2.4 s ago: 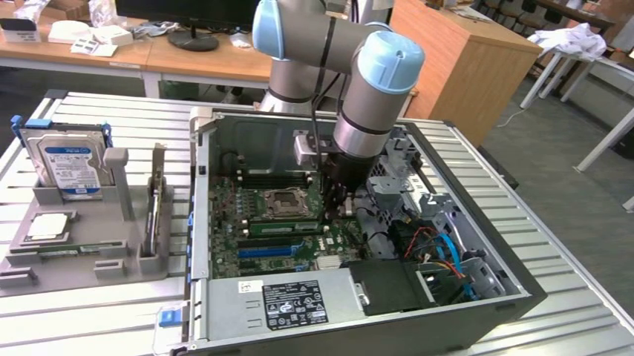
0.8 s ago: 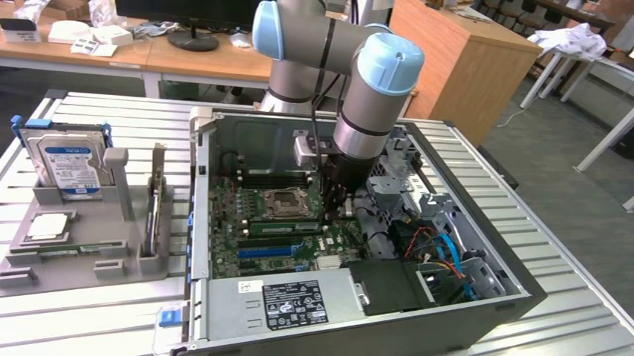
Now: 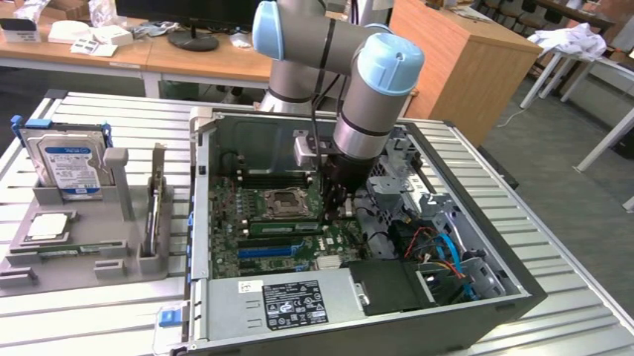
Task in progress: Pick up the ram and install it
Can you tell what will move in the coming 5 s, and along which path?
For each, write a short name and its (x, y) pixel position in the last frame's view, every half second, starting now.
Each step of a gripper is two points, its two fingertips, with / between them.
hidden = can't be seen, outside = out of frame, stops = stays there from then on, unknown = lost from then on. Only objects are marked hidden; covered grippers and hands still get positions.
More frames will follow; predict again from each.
gripper: (324, 224)/(324, 224) (325, 221)/(325, 221) (327, 215)/(328, 216) (329, 211)/(329, 212) (329, 211)/(329, 212) (321, 212)/(321, 212) (309, 212)/(309, 212) (299, 213)/(299, 213) (291, 213)/(291, 213) (284, 213)/(284, 213) (277, 213)/(277, 214)

